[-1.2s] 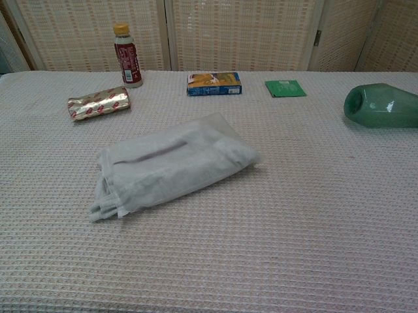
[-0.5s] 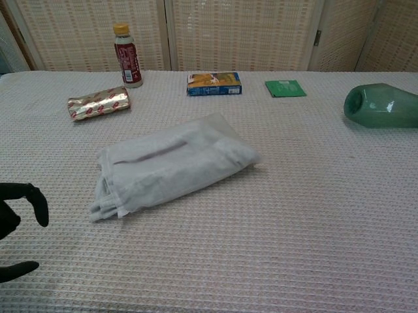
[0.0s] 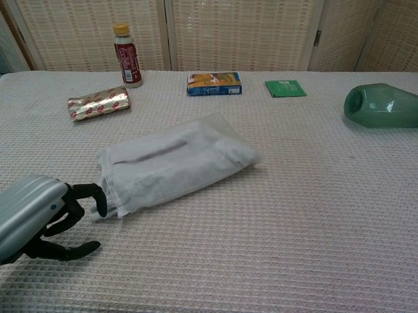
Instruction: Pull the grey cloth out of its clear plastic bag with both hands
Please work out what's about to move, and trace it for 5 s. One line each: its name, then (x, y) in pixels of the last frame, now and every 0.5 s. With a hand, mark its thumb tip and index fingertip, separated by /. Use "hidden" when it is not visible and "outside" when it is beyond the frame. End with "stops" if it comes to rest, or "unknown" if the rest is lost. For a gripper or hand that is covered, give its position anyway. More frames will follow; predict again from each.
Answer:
left robot hand: (99, 244)/(103, 215) (110, 232)/(113, 206) (113, 226)/(111, 206) (114, 220)/(109, 209) (111, 215)/(106, 209) (107, 213)/(102, 209) (108, 215)/(103, 211) (110, 215)/(105, 211) (111, 212)/(106, 208) (110, 210)/(104, 206) (107, 208)/(102, 204)
right robot hand: outside outside outside outside outside outside (398, 191)/(373, 145) (325, 178)/(314, 157) (283, 163)/(280, 154) (269, 163)/(267, 157) (263, 164)/(262, 158)

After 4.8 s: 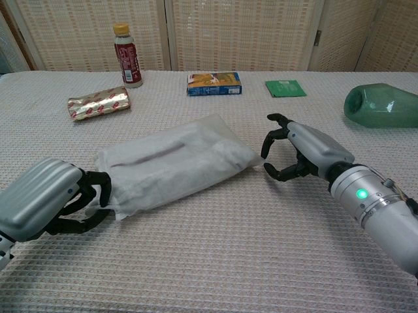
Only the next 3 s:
grey cloth with dark red trim: (170, 168) (169, 167) (161, 166) (142, 165) (104, 177) (86, 184) (85, 185)
clear plastic bag: (176, 165) (175, 165) (182, 161) (198, 152) (242, 149) (275, 156) (275, 164)
left robot hand: (108, 209)/(103, 205) (106, 206)/(101, 202) (92, 200)/(86, 195) (57, 188)/(53, 183) outside outside (0, 186)/(10, 143)
right robot hand: (266, 164)/(263, 158) (259, 164)/(259, 158) (265, 160)/(265, 153) (284, 148)/(285, 142) (327, 135)/(329, 127) (364, 133)/(365, 125) outside

